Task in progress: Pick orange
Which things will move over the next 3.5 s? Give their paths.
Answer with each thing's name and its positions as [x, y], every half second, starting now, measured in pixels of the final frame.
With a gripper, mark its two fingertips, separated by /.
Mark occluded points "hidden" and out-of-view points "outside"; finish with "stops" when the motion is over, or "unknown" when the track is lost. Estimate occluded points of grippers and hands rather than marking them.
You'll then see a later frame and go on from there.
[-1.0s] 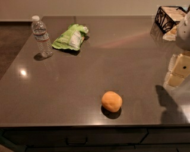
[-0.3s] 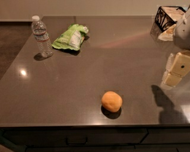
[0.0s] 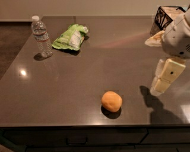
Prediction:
orange: [112, 102] [112, 102] [112, 102] [112, 101] [111, 101] [113, 94] [119, 79] [119, 68]
robot gripper: [145, 43]/[154, 94] [124, 56]/[137, 108] [108, 69]/[123, 120] [101, 79]/[117, 123] [99, 91]/[109, 116] [101, 86]/[109, 108] [107, 73]/[114, 92] [107, 62]/[113, 81]

